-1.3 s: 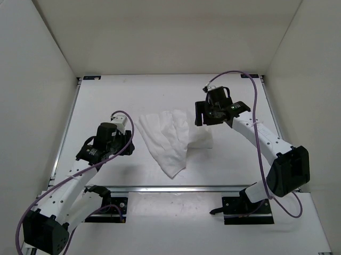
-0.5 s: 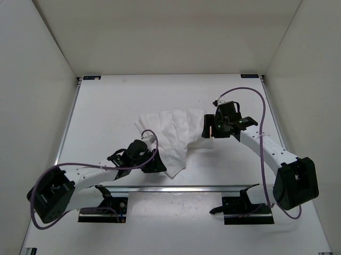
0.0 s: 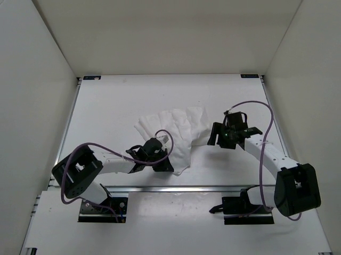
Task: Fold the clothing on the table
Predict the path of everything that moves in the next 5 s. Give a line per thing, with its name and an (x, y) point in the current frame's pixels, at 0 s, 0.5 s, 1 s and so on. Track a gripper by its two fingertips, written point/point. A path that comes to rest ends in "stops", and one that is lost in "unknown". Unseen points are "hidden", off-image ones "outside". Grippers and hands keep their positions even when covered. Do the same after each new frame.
white pleated skirt: (175, 134) (173, 131) (171, 128) (169, 125) (164, 128) (164, 133) (165, 133) (166, 132) (169, 128) (172, 124) (169, 132)
robot's left gripper: (173, 169)/(173, 169) (171, 127)/(171, 127) (167, 126)/(167, 126) (161, 129)/(161, 129) (148, 140)/(148, 140) (139, 162)/(148, 161) (142, 172)/(150, 170) (148, 168)/(155, 166) (152, 166)/(152, 166) (150, 138)/(150, 138) (132, 98)/(132, 98)
robot's right gripper: (208, 143)/(218, 145) (195, 150)/(203, 152) (180, 145)/(187, 148) (179, 154)/(188, 156) (190, 156)/(190, 156) (207, 155)/(216, 153) (207, 157)/(215, 156) (205, 156)/(214, 155) (206, 156)/(211, 156) (205, 139)/(205, 139) (209, 96)/(209, 96)

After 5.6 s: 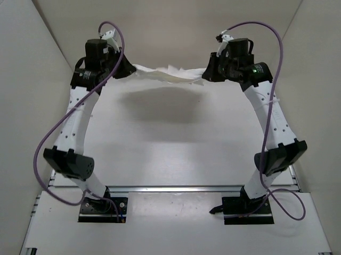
white pleated skirt: (169, 74) (168, 124) (170, 131) (170, 131) (170, 131) (172, 130) (173, 138) (173, 141) (173, 126) (178, 110) (172, 118)
robot's left gripper: (135, 69)/(135, 69) (144, 149)/(144, 149) (139, 157)/(148, 156) (137, 168)/(148, 167) (146, 166)/(147, 165) (144, 150)/(144, 150) (141, 162)/(141, 162) (138, 159)/(138, 159) (142, 124)/(142, 124) (145, 103)/(145, 103) (147, 125)/(147, 125)
robot's right gripper: (203, 76)/(203, 76) (202, 147)/(202, 147) (199, 159)/(205, 159) (201, 158)/(208, 158) (205, 161)/(205, 161) (206, 149)/(206, 149) (209, 166)/(209, 166) (209, 159)/(210, 159) (207, 126)/(207, 127) (204, 105)/(205, 105) (211, 133)/(212, 133)

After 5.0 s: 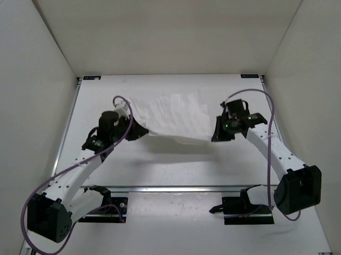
white pleated skirt: (172, 118) (173, 137) (173, 140) (170, 122) (173, 126) (174, 133) (171, 128) (170, 126) (170, 126) (172, 125) (178, 124)
robot's left gripper: (147, 131)/(147, 131) (143, 160)/(143, 160) (143, 155)/(143, 155) (141, 127)/(141, 127) (142, 144)/(142, 144) (140, 136)/(140, 136) (130, 119)/(137, 112) (129, 139)/(138, 133) (129, 149)/(139, 144) (144, 141)/(144, 141) (160, 139)/(160, 139)
robot's right gripper: (212, 139)/(212, 139) (212, 161)/(212, 161) (215, 158)/(215, 158) (208, 132)/(208, 132) (212, 150)/(213, 150) (207, 132)/(208, 132) (200, 113)/(206, 114) (205, 124)/(215, 128) (204, 128)/(204, 128) (207, 129)/(207, 129) (204, 113)/(204, 113)

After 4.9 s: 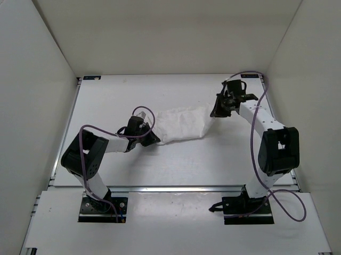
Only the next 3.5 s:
white pleated skirt: (180, 124) (173, 126) (172, 127) (170, 128) (168, 127) stops
robot's left gripper: (159, 140)/(159, 140) (160, 139)/(160, 139) (158, 140)/(159, 140) (148, 144)/(154, 140) (128, 137)/(134, 133) (128, 145)/(134, 141) (127, 147)/(136, 142) (130, 142)/(144, 140)
robot's right gripper: (211, 115)/(211, 115) (173, 119)/(173, 119) (160, 133)/(160, 133) (159, 135)/(159, 135) (148, 138)/(156, 135) (173, 122)/(173, 122) (164, 134)/(164, 134) (188, 120)/(191, 119)

